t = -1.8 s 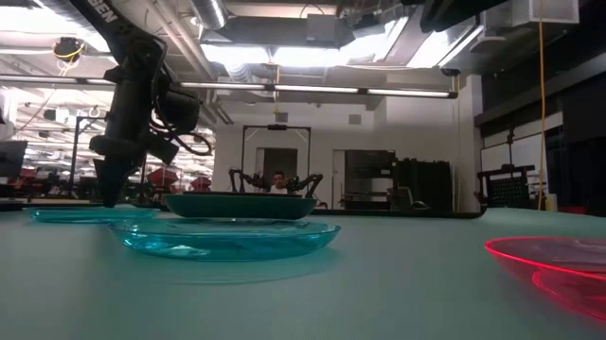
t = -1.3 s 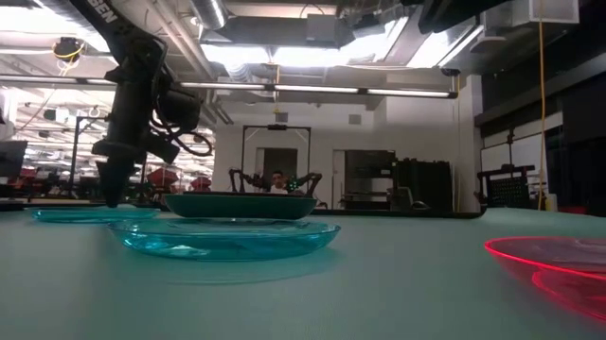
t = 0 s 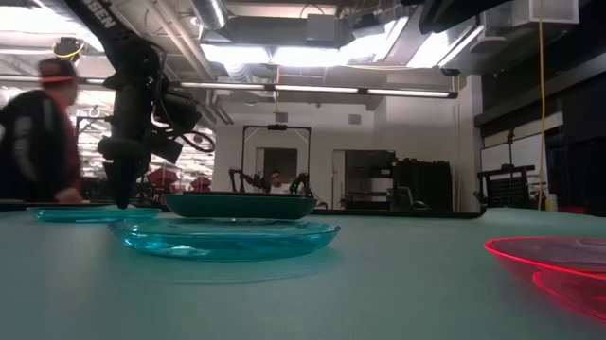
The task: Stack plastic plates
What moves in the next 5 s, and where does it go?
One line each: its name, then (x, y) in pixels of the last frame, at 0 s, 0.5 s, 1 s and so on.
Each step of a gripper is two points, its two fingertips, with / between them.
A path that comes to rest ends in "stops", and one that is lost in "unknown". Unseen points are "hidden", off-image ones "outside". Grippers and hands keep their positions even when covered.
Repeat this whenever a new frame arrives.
translucent blue plate: (94, 214) (93, 213) (96, 209) (79, 210) (62, 212) (139, 187) (215, 162) (258, 160) (251, 184) (246, 187) hidden
robot's left gripper: (124, 208)/(123, 207) (113, 214)/(112, 214) (113, 214)/(113, 214) (111, 209)/(111, 209) (111, 202)/(111, 202) (181, 150)/(181, 150) (241, 128)/(241, 128) (230, 151)/(230, 151) (218, 179)/(218, 179) (217, 180)/(218, 180) (213, 181)/(219, 179)

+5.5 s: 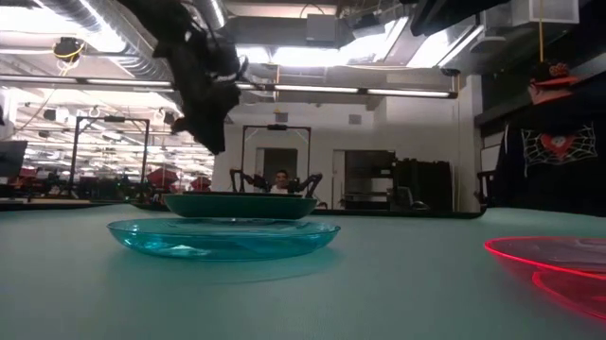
robot's left gripper: (218, 155)/(223, 152) (232, 128)/(235, 124) (244, 110)/(245, 104) (245, 110)/(246, 104) (246, 110)/(247, 104) (246, 109)/(247, 104) (246, 109)/(247, 104) (246, 109)/(247, 104) (246, 109)/(247, 104) (246, 109)/(247, 104) (267, 97)/(269, 90)
robot's right gripper: (421, 30)/(414, 31) (456, 55)/(431, 57) (588, 124)/(551, 128) outside outside outside outside outside outside (594, 219)/(594, 219) (448, 180)/(448, 180)

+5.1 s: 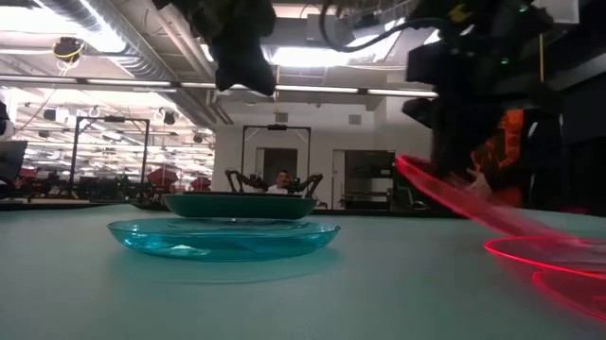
translucent pink plate: (492, 205) (383, 181) (328, 160) (322, 152) (320, 148) (318, 144) (312, 138) (306, 132) stops
robot's left gripper: (271, 94)/(273, 87) (282, 87)/(285, 80) (288, 90)/(291, 84) (294, 97)/(297, 92) (297, 91)/(301, 89) (296, 93)/(299, 92) (294, 93)/(298, 93) (285, 100)/(289, 100) stops
robot's right gripper: (434, 176)/(434, 176) (378, 155)/(378, 155) (349, 128)/(349, 128) (353, 126)/(353, 126) (353, 126)/(353, 126) (351, 123)/(351, 123) (351, 123)/(351, 123) (344, 113)/(344, 113) stops

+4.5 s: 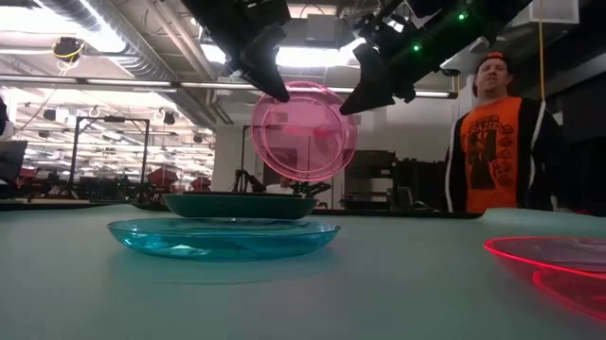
translucent pink plate: (304, 131) (304, 133) (293, 134) (274, 140) (262, 154) (250, 168) (243, 177) (245, 178) (247, 181) (241, 189) (237, 195)
robot's left gripper: (287, 100)/(287, 100) (287, 100)/(287, 100) (284, 98)/(285, 98) (248, 123)/(248, 122) (233, 139)/(234, 139) (231, 160)/(231, 160) (228, 163)/(232, 160) (230, 162)/(236, 158) (232, 162)/(237, 160) (220, 163)/(225, 163) (207, 181)/(212, 182)
robot's right gripper: (342, 111)/(343, 112) (341, 110)/(344, 111) (358, 77)/(360, 78) (368, 89)/(369, 89) (366, 101)/(367, 102) (366, 107)/(367, 107) (366, 107)/(367, 107) (366, 107)/(367, 107) (370, 111)/(370, 112) (369, 117)/(369, 117) (366, 128)/(367, 128)

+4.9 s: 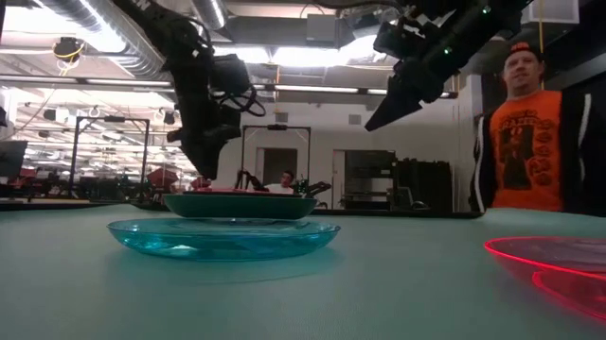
translucent blue plate: (223, 239) (223, 239) (223, 239) (223, 239) (223, 239) (223, 239) (223, 239) (223, 239) (223, 239) (223, 239) (207, 238)
robot's left gripper: (208, 177)/(214, 178) (211, 192)/(216, 192) (238, 173)/(244, 171) (260, 149)/(263, 142) (250, 130)/(250, 121) (238, 138)/(243, 130) (187, 185)/(192, 180) (170, 207)/(176, 201) (169, 221)/(177, 216) (167, 237)/(175, 233) (168, 237)/(171, 236)
robot's right gripper: (367, 129)/(367, 128) (366, 128)/(366, 128) (367, 129)/(367, 128) (367, 128)/(367, 128) (372, 117)/(370, 117) (381, 106)/(378, 106) stops

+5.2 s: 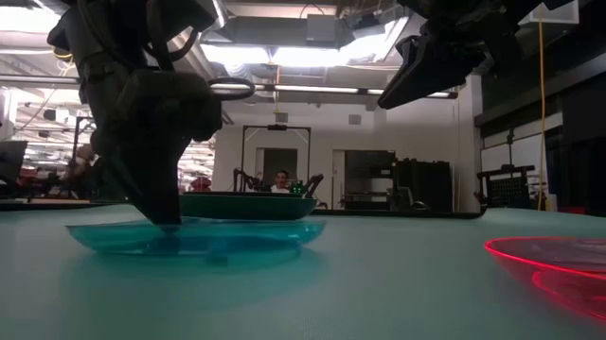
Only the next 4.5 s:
translucent blue plate: (196, 238) (231, 208) (271, 171) (272, 165) (255, 175) (254, 179) (254, 182) (251, 185) hidden hidden
robot's left gripper: (170, 235)/(171, 235) (187, 212)/(187, 212) (238, 158)/(238, 158) (243, 155)/(243, 155) (224, 167)/(224, 167) (222, 169)/(222, 169) (223, 169)/(223, 169) (220, 170)/(224, 168) (219, 169)/(223, 168) (248, 153)/(251, 150)
robot's right gripper: (382, 104)/(379, 104) (382, 104)/(379, 104) (382, 104)/(379, 104) (382, 104)/(379, 104) (382, 104)/(380, 104) (382, 104)/(380, 104) (382, 104)/(380, 104) (382, 104)/(380, 104) (385, 103)/(382, 103) (403, 94)/(396, 96)

